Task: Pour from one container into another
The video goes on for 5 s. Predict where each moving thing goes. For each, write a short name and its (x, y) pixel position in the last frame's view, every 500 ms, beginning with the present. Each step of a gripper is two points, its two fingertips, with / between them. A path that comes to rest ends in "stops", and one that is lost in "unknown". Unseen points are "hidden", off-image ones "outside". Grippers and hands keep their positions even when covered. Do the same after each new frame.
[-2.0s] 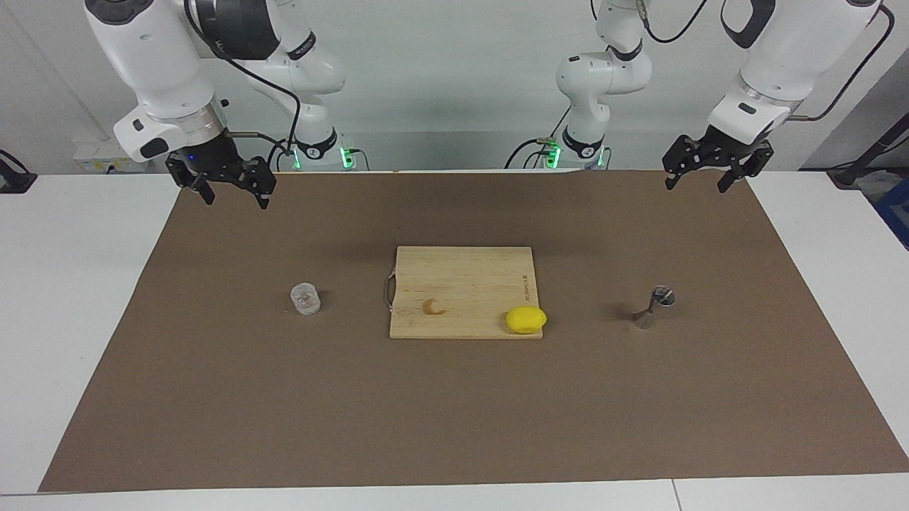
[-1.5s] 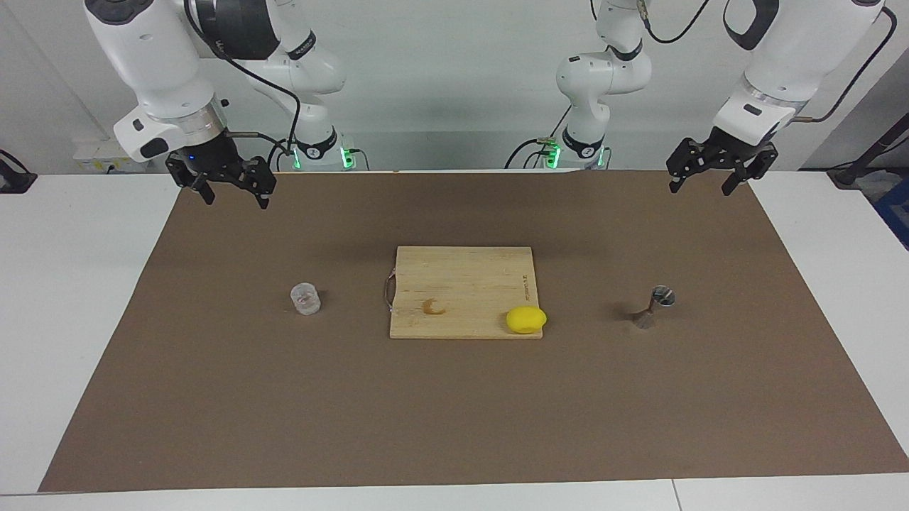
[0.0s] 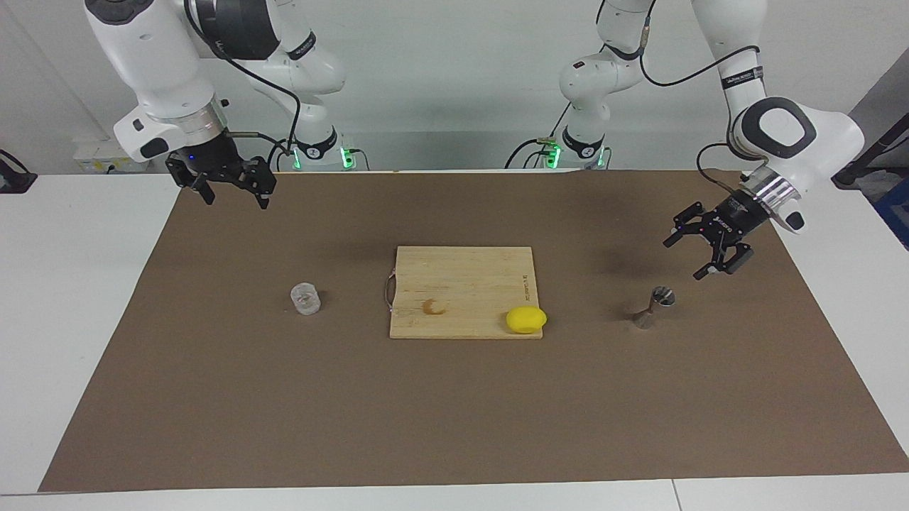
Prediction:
metal jigger: (655, 307) (655, 307) (655, 307) (655, 307) (655, 307) (655, 307) (655, 309) (627, 306) (572, 297) (498, 288) (450, 293)
robot's left gripper: (697, 276)/(669, 246) (692, 285)/(657, 257) (692, 303)/(656, 275) (684, 310)/(648, 284) (686, 313)/(650, 289) (682, 314)/(652, 293) (675, 313)/(655, 299) (657, 311)/(637, 294) (584, 299)/(567, 279) (504, 292)/(490, 273) (447, 300)/(433, 282)

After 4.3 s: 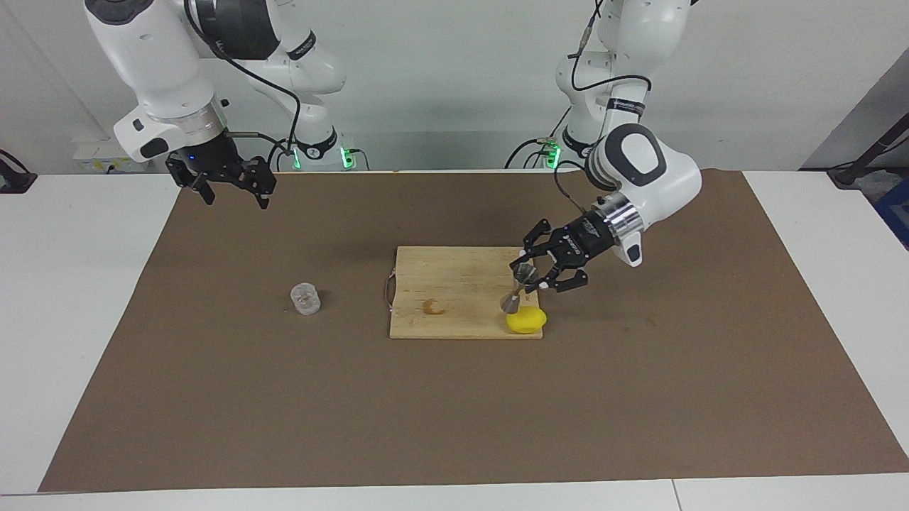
metal jigger: (518, 287) (459, 291) (437, 294) (423, 293) stops
robot's left gripper: (529, 291)/(515, 270) (462, 296)/(447, 278) (432, 303)/(419, 285) (419, 296)/(406, 278) (412, 292)/(400, 274) (416, 295)/(404, 278) (423, 299)/(405, 272) (426, 299)/(405, 268) (426, 278)/(400, 246) (515, 307)/(481, 281) (611, 336)/(580, 314)
robot's right gripper: (213, 200)/(263, 204) (207, 200)/(257, 205) (202, 201)/(250, 206) (220, 199)/(261, 214) (256, 216)/(276, 244) (273, 248)/(276, 283) (289, 264)/(286, 300) (290, 273)/(286, 309) (291, 285)/(287, 319) (302, 282)/(299, 317) (308, 284)/(305, 314)

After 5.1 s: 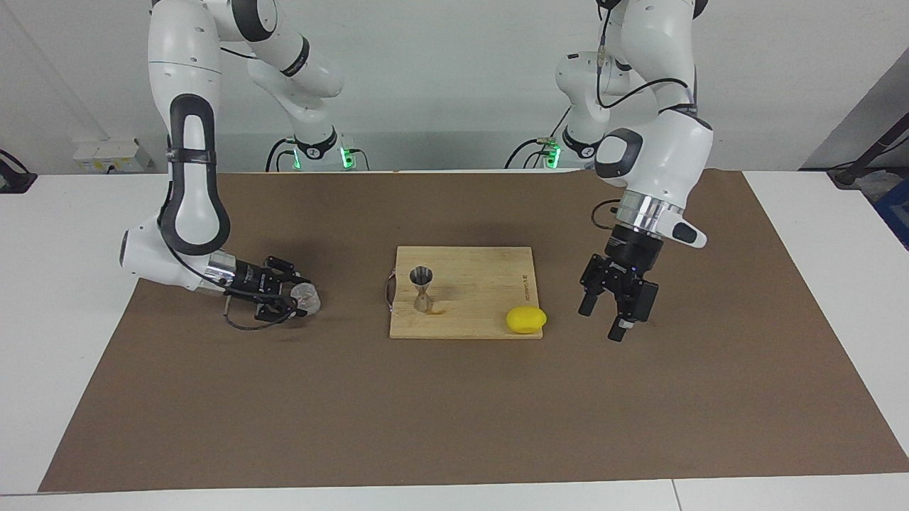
small clear cup: (305, 298) (307, 296) (347, 289) (387, 282) (401, 282) (395, 282) stops
robot's left gripper: (632, 340)/(608, 315) (673, 307)/(679, 279) (676, 256)/(711, 242) (675, 197)/(723, 197) (682, 180)/(730, 181) (684, 177)/(733, 178) (682, 173)/(730, 175) stops
robot's right gripper: (311, 288)/(309, 311) (316, 286)/(315, 304) (356, 280)/(354, 300) (386, 277)/(384, 297) (400, 277)/(400, 297) (396, 273)/(398, 292) (400, 272)/(405, 290) stops

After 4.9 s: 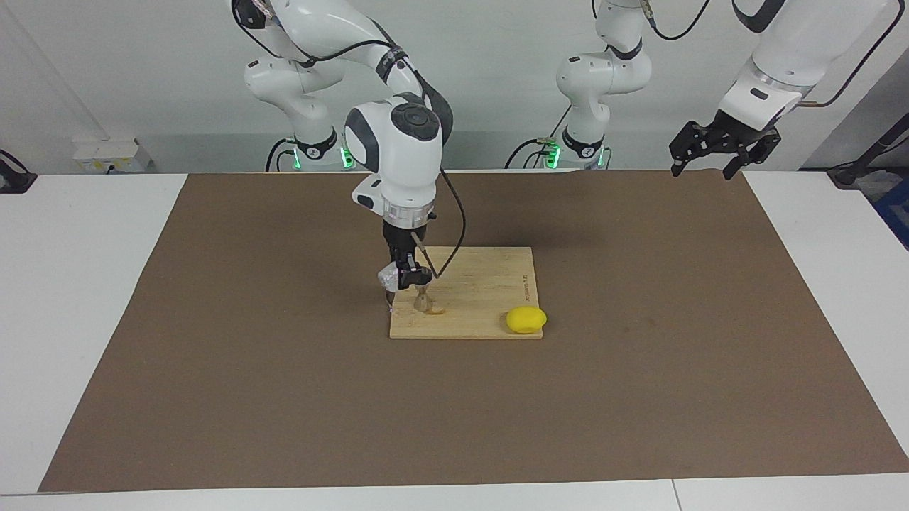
small clear cup: (395, 277) (393, 278) (394, 279) (382, 285) (325, 294) (317, 296) stops
robot's right gripper: (396, 269)/(403, 287) (396, 269)/(400, 287) (395, 270)/(397, 290) (365, 284)/(364, 305) (329, 287)/(326, 307) (323, 287)/(321, 306) (312, 280)/(308, 313) (284, 269)/(286, 300) (290, 269)/(317, 288) (265, 249)/(307, 257) (233, 214)/(280, 222)

